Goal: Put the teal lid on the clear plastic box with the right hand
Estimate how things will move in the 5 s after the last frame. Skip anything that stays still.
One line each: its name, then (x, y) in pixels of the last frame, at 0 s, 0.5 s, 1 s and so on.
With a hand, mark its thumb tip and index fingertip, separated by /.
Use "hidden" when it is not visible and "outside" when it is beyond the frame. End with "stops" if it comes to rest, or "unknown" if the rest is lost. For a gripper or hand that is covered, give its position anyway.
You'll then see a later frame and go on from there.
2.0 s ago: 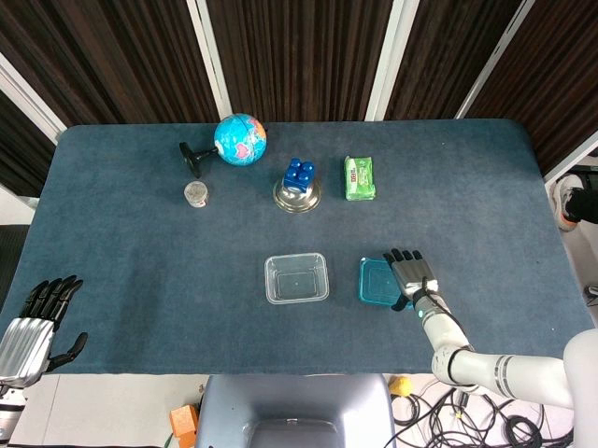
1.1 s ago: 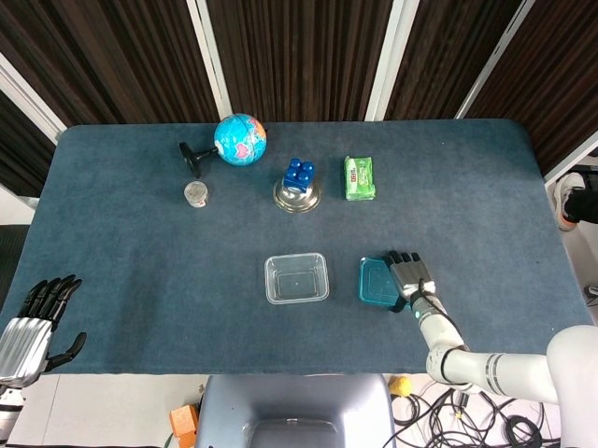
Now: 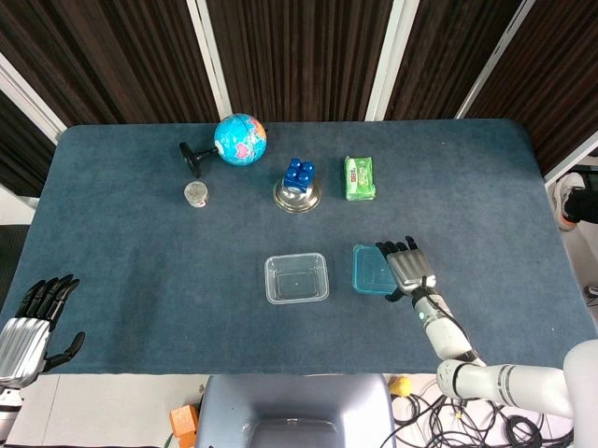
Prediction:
teal lid: (383, 270) (355, 265) (316, 273) (294, 278) (301, 277) stops
right robot hand: (386, 298)/(377, 245) (363, 294)/(346, 238) (326, 302)/(306, 246) (306, 305)/(285, 251) (312, 303)/(293, 249) (308, 303)/(290, 248) (306, 305)/(288, 250) (305, 305)/(287, 251) (305, 305)/(288, 251) stops

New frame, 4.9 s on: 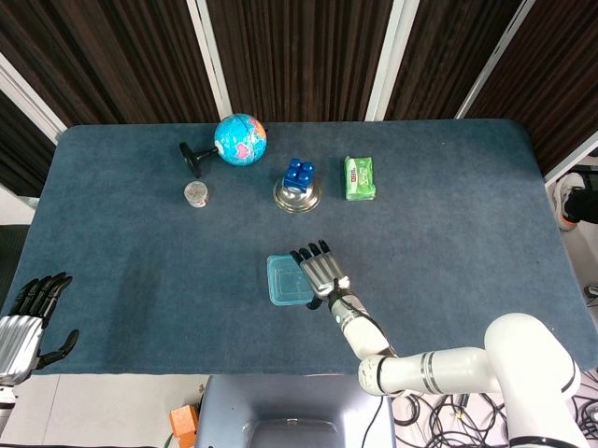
right robot hand: (307, 306)/(292, 252) (314, 308)/(295, 252) (320, 306)/(300, 249) (308, 295)/(290, 246) (296, 293)/(283, 252) (291, 292)/(278, 253) (292, 289)/(280, 254) (292, 288)/(280, 254) (294, 289)/(282, 253) (297, 289)/(284, 252) (299, 288)/(286, 252)

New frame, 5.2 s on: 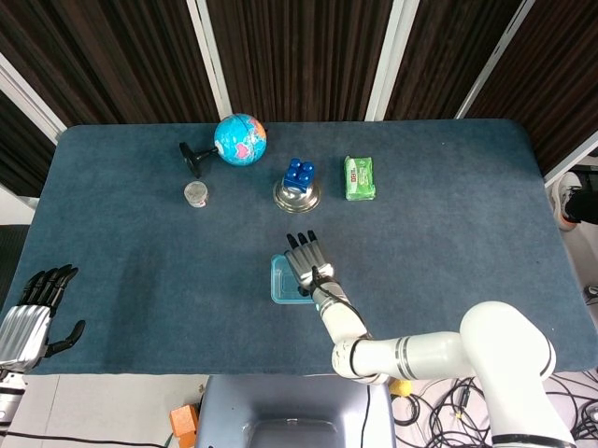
right robot hand: (299, 288)/(286, 252) (300, 287)/(287, 252) (303, 290)/(287, 247) (308, 300)/(291, 261) (315, 302)/(299, 275) (308, 310)/(293, 282) (304, 312)/(287, 284) (304, 313)/(287, 285) (304, 313)/(287, 285) (304, 313)/(287, 285) (323, 307)/(302, 273)

